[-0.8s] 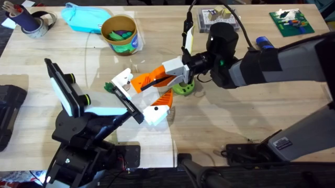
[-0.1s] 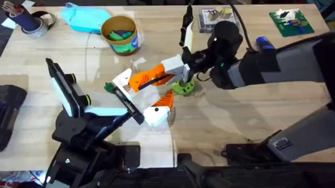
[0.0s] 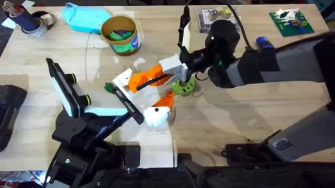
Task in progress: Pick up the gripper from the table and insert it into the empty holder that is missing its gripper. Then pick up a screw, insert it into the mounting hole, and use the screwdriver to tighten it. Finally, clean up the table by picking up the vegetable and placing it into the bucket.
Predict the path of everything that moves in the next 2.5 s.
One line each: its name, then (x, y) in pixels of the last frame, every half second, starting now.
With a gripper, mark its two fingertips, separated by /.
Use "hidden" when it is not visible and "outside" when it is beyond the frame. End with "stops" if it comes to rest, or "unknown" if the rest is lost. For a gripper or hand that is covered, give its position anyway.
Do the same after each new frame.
orange gripper finger: (141, 79) (135, 76) stops
robot's left gripper: (152, 73)/(173, 91) (150, 71)/(171, 88) (149, 71)/(170, 87) (148, 70)/(169, 86) (146, 70)/(168, 85) (152, 73)/(173, 91)
robot's right gripper: (149, 79)/(149, 79) (139, 76)/(139, 76) (136, 75)/(136, 75) (133, 73)/(133, 73) (132, 73)/(132, 73) (125, 73)/(132, 82)

